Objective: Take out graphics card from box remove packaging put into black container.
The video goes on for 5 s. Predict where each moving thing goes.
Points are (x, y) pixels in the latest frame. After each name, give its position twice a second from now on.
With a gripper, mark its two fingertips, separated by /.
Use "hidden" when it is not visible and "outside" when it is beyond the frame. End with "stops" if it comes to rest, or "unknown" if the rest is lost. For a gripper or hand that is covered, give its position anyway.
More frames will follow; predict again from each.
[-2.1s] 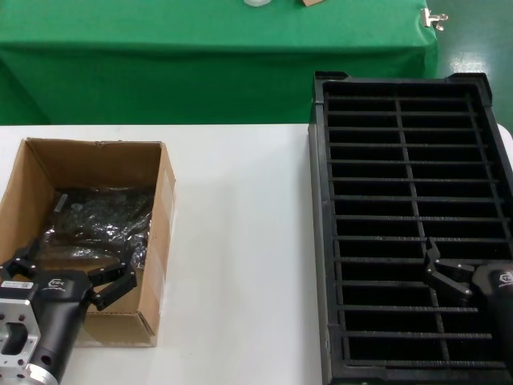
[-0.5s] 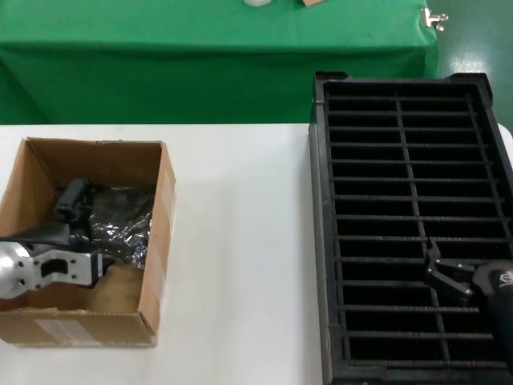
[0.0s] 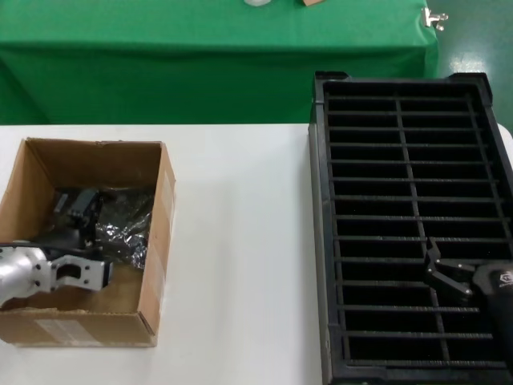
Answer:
translucent anti-static bag: (98, 228) (98, 228) (95, 222) (93, 217) (89, 207) (79, 186) (69, 150) (102, 157) (163, 197) (175, 205) (175, 205)
graphics card: (103, 225) (103, 225) (101, 220) (99, 215) (96, 207) (90, 189) (82, 154) (116, 161) (179, 202) (191, 209) (191, 209)
robot's left gripper: (112, 200)/(106, 266) (108, 194)/(104, 256) (111, 190)/(107, 238) (105, 196)/(103, 226) (96, 200)/(96, 209) (83, 184)/(83, 188) (51, 142)/(53, 146) (91, 143)/(93, 148) (163, 198)/(165, 202) stops
robot's right gripper: (430, 241)/outside (430, 241)/outside (430, 241)/outside (430, 241)/outside (430, 241)/outside (430, 241)/outside (430, 241)/outside (430, 241)/outside (416, 235)/(502, 222) (293, 270)/(368, 214) (230, 245)/(294, 189)

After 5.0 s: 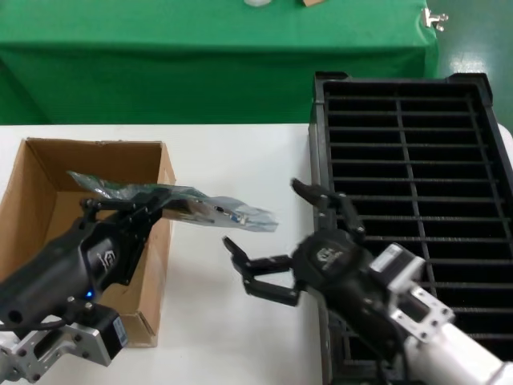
robot's right gripper: (230, 245)/(294, 189) (247, 235)/(290, 197) (286, 221)/(304, 202) (258, 236)/(262, 230) (244, 233)/(248, 229) (257, 231)/(260, 226) (255, 226)/(259, 222) (240, 230)/(243, 226) (238, 218)/(241, 213) (216, 226)/(218, 221) (210, 223)/(212, 218)

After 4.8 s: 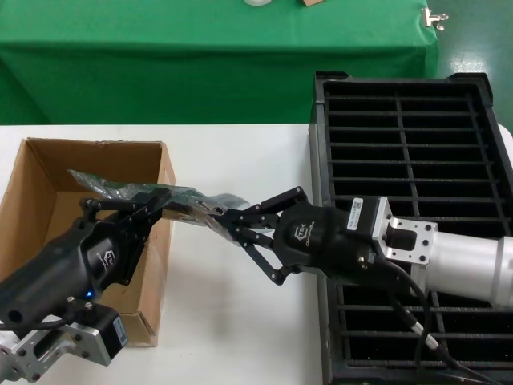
robot's right gripper: (210, 227)/(212, 222) (209, 222)/(210, 217) (207, 232)/(213, 211) (200, 225)/(208, 201) (198, 218)/(202, 209) (200, 219)/(204, 209) (196, 219)/(206, 197) (196, 210)/(205, 192) (207, 208)/(212, 198) (208, 207)/(213, 197) (201, 209)/(206, 199)

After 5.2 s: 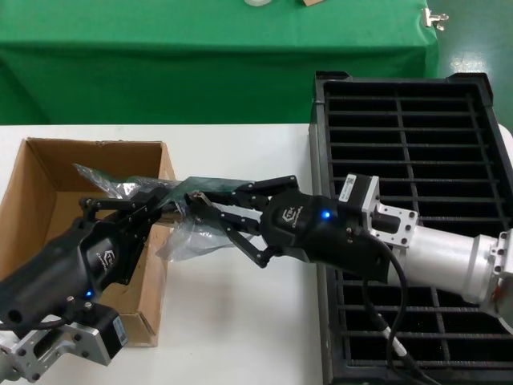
translucent anti-static bag: (167, 205) (167, 211) (169, 209) (169, 208) (169, 207) (170, 205) (187, 201) (206, 190) (216, 200) (216, 216) (216, 215)
graphics card: (183, 207) (184, 212) (189, 209) (188, 211) (191, 211) (199, 208) (255, 190) (337, 170) (398, 182) (401, 240) (395, 289)
robot's right gripper: (198, 208)/(203, 198) (199, 211)/(205, 197) (197, 212)/(209, 189) (197, 208)/(204, 195) (203, 204)/(208, 194) (213, 203)/(218, 193) (245, 192)/(250, 180) (330, 145)/(336, 133) (412, 176)/(415, 163) (396, 248)/(396, 236) (386, 286)/(385, 273)

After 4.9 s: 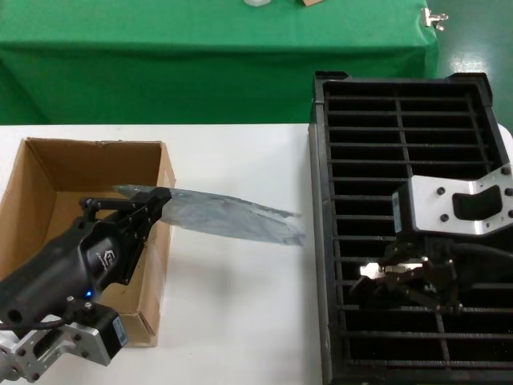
translucent anti-static bag: (216, 215) (216, 217) (216, 217) (216, 217) (216, 217) (216, 217) (216, 217) (225, 203) (237, 187) (223, 239) (244, 239)
graphics card: (394, 285) (396, 305) (402, 306) (396, 308) (391, 311) (393, 314) stops
robot's left gripper: (161, 195)/(162, 200) (161, 195)/(162, 200) (161, 195)/(162, 200) (161, 195)/(162, 200) (161, 195)/(162, 200) (161, 195)/(162, 200) (161, 195)/(162, 200) (161, 195)/(162, 200) (164, 183)/(168, 187) (192, 265)/(196, 267) (215, 273)/(219, 273)
robot's right gripper: (387, 281)/(386, 268) (386, 302)/(385, 289) (394, 301)/(393, 289) (390, 303)/(388, 291) (387, 308)/(385, 292) (358, 287)/(357, 254) (323, 215)/(354, 154) (347, 152)/(422, 106) (341, 159)/(423, 120) (341, 170)/(424, 131) (345, 178)/(428, 140)

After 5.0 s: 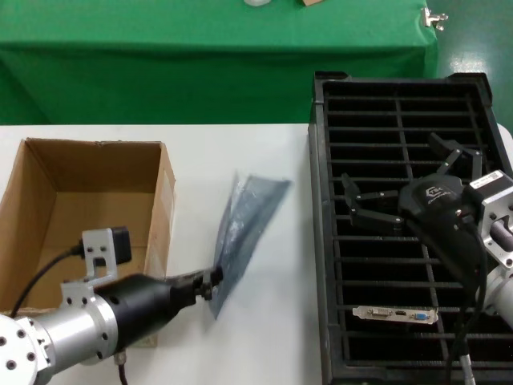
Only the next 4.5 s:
translucent anti-static bag: (244, 239) (261, 218) (262, 269) (262, 289) stops
robot's left gripper: (215, 273)/(219, 273) (223, 253)/(226, 252) (208, 271)/(215, 271) (156, 186)/(176, 194) (73, 74)/(133, 122) (69, 97)/(154, 154) (64, 128)/(158, 175) (56, 163)/(150, 194) (46, 207)/(137, 222) (39, 243)/(128, 247)
robot's right gripper: (345, 178)/(428, 140) (344, 187)/(426, 147) (338, 189)/(419, 148) (337, 191)/(418, 149) (338, 191)/(419, 149) (347, 193)/(430, 156) (364, 199)/(448, 168) (385, 208)/(470, 186) (409, 225)/(495, 210) (426, 239)/(511, 231)

